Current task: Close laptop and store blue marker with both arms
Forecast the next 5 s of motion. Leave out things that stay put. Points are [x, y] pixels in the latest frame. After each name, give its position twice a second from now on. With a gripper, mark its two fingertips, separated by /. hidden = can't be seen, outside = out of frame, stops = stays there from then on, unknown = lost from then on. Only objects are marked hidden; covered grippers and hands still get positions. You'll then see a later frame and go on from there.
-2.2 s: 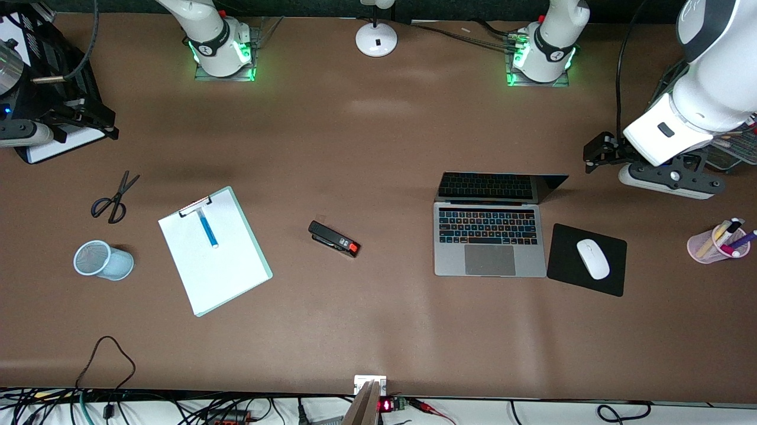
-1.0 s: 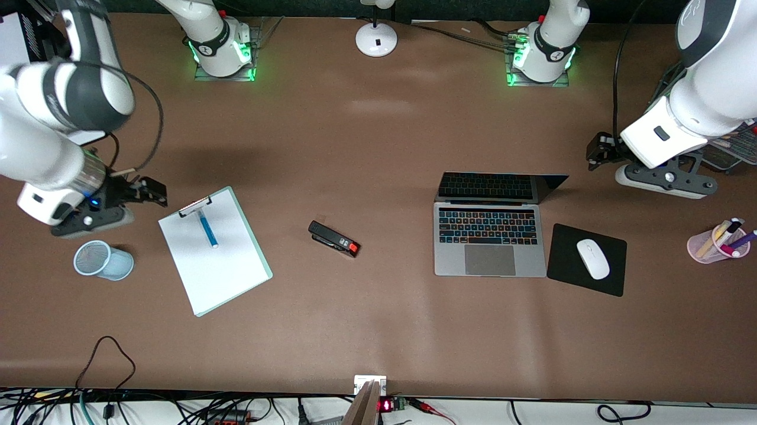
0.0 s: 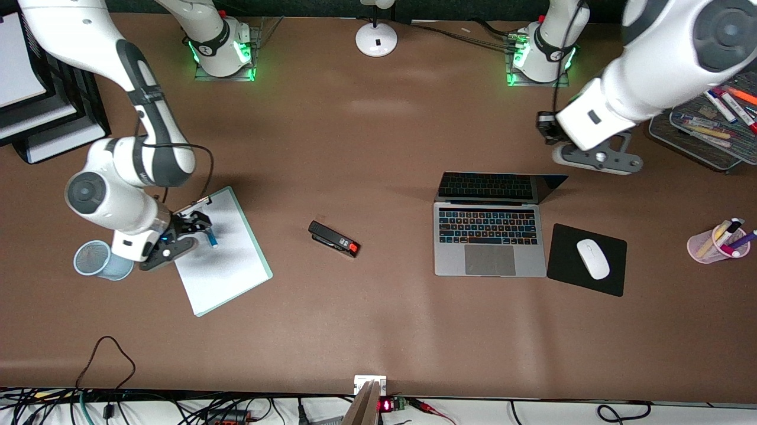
silver laptop: [491, 224] [491, 224] [491, 224] [491, 224] [491, 229] [490, 235] stops
blue marker: [207, 227] [207, 227] [207, 227] [207, 227] [201, 228] [167, 231] [118, 241] [87, 261] [85, 267] [91, 261] [99, 253]
robot's left gripper: [548, 140]/[549, 140] [518, 141]/[519, 141] [496, 155]/[497, 155] [494, 159]/[495, 159] [510, 184]/[510, 184] [509, 205]/[509, 205] [503, 226]/[503, 226] [497, 248]/[498, 249] [490, 257]/[490, 257] [487, 261]/[487, 261] [489, 264]/[489, 264]
robot's right gripper: [177, 248]/[207, 233] [200, 249]/[219, 237] [207, 246]/[220, 239] [209, 246]/[219, 240] [211, 247]/[216, 244] [183, 257]/[189, 253] [127, 258]/[133, 252] [85, 265]/[90, 258] [83, 274]/[88, 267] [93, 269]/[97, 262] [84, 273]/[98, 250]

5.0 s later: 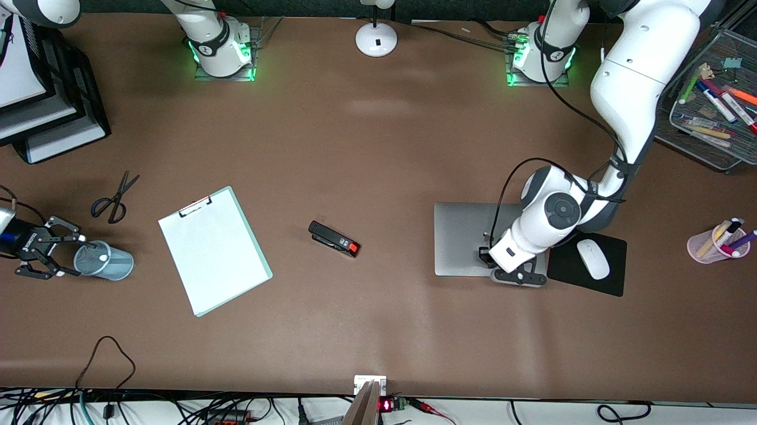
robot's left gripper: [490, 265]/[490, 265] [519, 254]/[521, 254] [532, 216]/[560, 218] [545, 186]/[591, 190] [553, 149]/[603, 155] [602, 121]/[654, 128] [624, 109]/[678, 114] [626, 109]/[679, 114] stops
robot's right gripper: [84, 274]/[98, 249] [100, 277]/[115, 245] [96, 261]/[116, 237] [112, 230]/[142, 220] [121, 205]/[157, 204] [113, 185]/[151, 185] [101, 168]/[141, 168] [93, 154]/[134, 156] [70, 139]/[114, 142] [62, 132]/[107, 134] [58, 130]/[103, 132]

